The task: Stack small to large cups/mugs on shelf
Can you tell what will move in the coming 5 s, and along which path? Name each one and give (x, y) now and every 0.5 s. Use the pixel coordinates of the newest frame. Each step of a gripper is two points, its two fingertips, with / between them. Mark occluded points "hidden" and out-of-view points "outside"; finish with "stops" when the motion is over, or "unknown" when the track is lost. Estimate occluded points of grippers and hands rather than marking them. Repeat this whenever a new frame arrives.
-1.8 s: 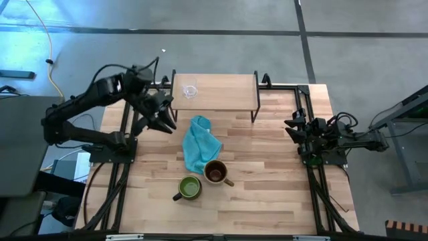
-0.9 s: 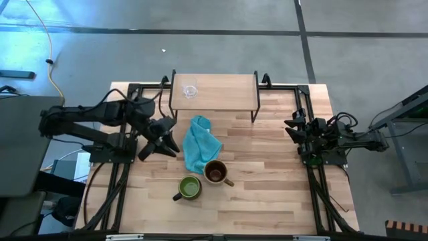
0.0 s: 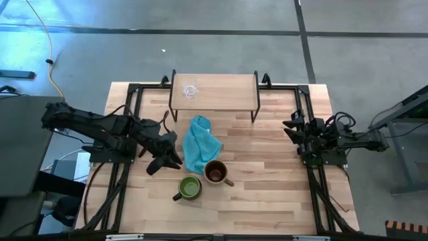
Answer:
green mug: (189, 188) (189, 188) (189, 188) (189, 188) (189, 188) (190, 188) (190, 188) (190, 187) (191, 186) (184, 178) (182, 177)
robot's left gripper: (183, 164)/(181, 168) (182, 178)/(181, 182) (188, 175)/(187, 180) (188, 174)/(189, 178) (190, 173)/(189, 177) (193, 175)/(192, 179) (192, 174)/(192, 176) (191, 174)/(191, 174) (190, 171)/(190, 172) (180, 164)/(181, 164) (180, 164)/(180, 165)

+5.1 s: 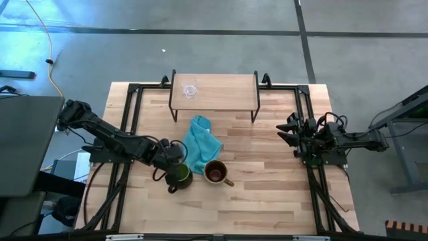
green mug: (181, 177) (181, 175) (180, 174) (180, 174) (180, 175) (180, 177) (179, 178) (178, 175) (177, 168) (175, 160) (173, 161)
robot's left gripper: (179, 164)/(179, 164) (178, 161)/(178, 162) (177, 158)/(177, 160) (178, 161)/(178, 161) (178, 163)/(179, 164) (177, 166)/(178, 170) (177, 166)/(178, 170) (176, 163)/(176, 163) (172, 157)/(172, 157) (169, 149)/(169, 149) (163, 150)/(163, 150)

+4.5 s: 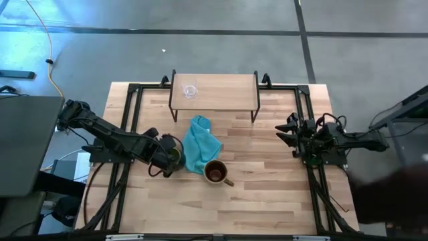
robot's left gripper: (169, 149)/(169, 149) (163, 150)/(163, 150) (159, 152)/(159, 152) (163, 154)/(164, 154) (164, 154)/(165, 154) (167, 156)/(168, 157) (168, 156)/(169, 158) (167, 155)/(170, 159) (176, 157)/(176, 163) (171, 149)/(172, 154) (174, 152)/(175, 157)

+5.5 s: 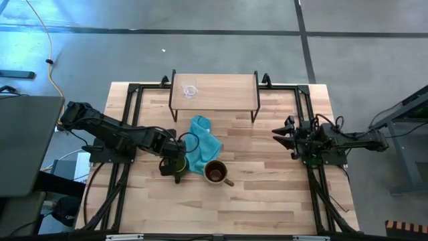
green mug: (178, 165) (178, 165) (179, 166) (179, 166) (178, 167) (177, 170) (176, 172) (178, 170) (184, 158) (192, 140) (201, 123)
robot's left gripper: (177, 154)/(177, 159) (178, 154)/(178, 160) (180, 154)/(179, 160) (180, 154)/(179, 159) (180, 157)/(179, 162) (180, 159)/(179, 160) (177, 159)/(177, 160) (179, 157)/(179, 157) (184, 145)/(184, 145) (190, 127)/(190, 128) (200, 108)/(200, 108)

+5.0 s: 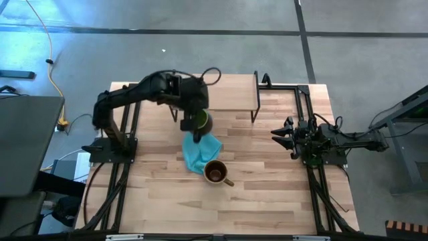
green mug: (201, 123) (205, 111) (210, 99) (215, 87) (209, 104) (204, 121) (197, 132) (189, 139) (181, 147) (176, 152) (175, 156)
robot's left gripper: (200, 108)/(200, 108) (207, 91)/(207, 91) (210, 86)/(210, 86) (213, 74)/(213, 74) (201, 93)/(201, 93) (203, 110)/(203, 111) (194, 120)/(194, 120) (192, 121)/(192, 121) (179, 132)/(179, 132) (172, 144)/(172, 144) (174, 145)/(174, 145)

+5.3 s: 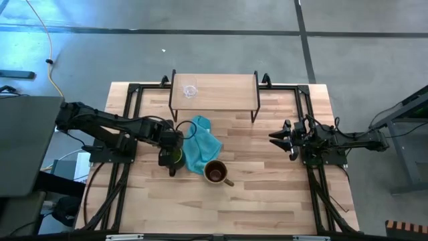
robot's left gripper: (175, 146)/(175, 146) (174, 147)/(174, 147) (174, 147)/(174, 148) (176, 147)/(176, 151) (174, 148)/(174, 153) (175, 146)/(175, 150) (172, 161)/(172, 166) (172, 165)/(172, 170) (173, 165)/(173, 169) (172, 167)/(172, 167) (171, 163)/(171, 164)

